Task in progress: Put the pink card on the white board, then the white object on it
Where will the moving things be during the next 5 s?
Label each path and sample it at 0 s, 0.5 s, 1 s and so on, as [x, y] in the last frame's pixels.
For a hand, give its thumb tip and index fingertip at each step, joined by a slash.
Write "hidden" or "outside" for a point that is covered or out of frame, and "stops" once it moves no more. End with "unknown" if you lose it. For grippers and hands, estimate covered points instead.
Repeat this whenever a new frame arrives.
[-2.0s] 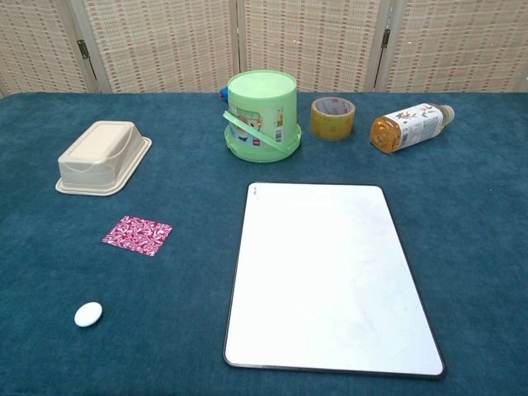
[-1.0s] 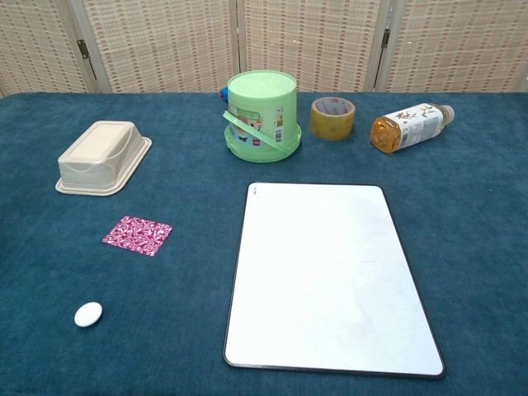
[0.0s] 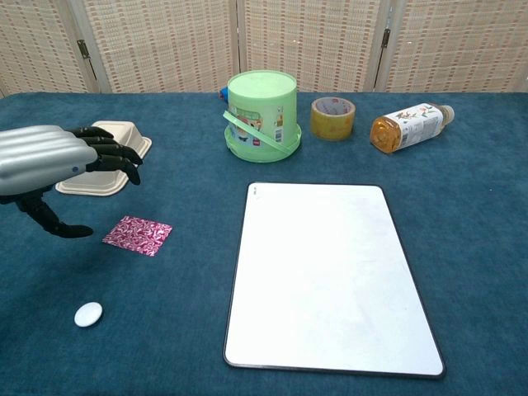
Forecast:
pink patterned card: [137, 236] [137, 236] [137, 236] [142, 236] [149, 235] [203, 238] [254, 254] [279, 268] [281, 276] stops
robot hand: [90, 232]/[137, 182] [106, 244]/[147, 203] [116, 253]/[152, 216] [125, 250]/[157, 218] [132, 249]/[164, 216] [184, 251]/[218, 217] [233, 267]/[271, 234] [252, 273]/[295, 238] [224, 265]/[275, 225] [130, 262]/[173, 225] [69, 291]/[111, 253]

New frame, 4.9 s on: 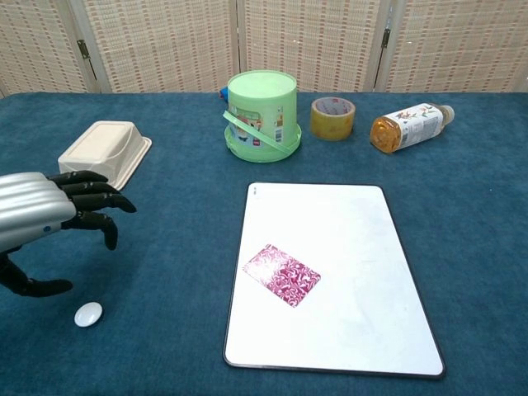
round white magnet: [88, 314] [88, 314] [88, 314] [88, 315] [89, 316] [111, 305] [193, 273] [259, 259] [281, 265] [281, 270] [281, 270]
robot hand: [69, 285]/[111, 247] [69, 311]/[111, 273] [71, 327]/[107, 293] [75, 329]/[100, 303] [78, 327]/[101, 305] [100, 316]/[122, 295] [182, 283]/[205, 263] [248, 267]/[269, 248] [270, 271]/[295, 250] [250, 258]/[304, 206] [146, 172]/[183, 112]

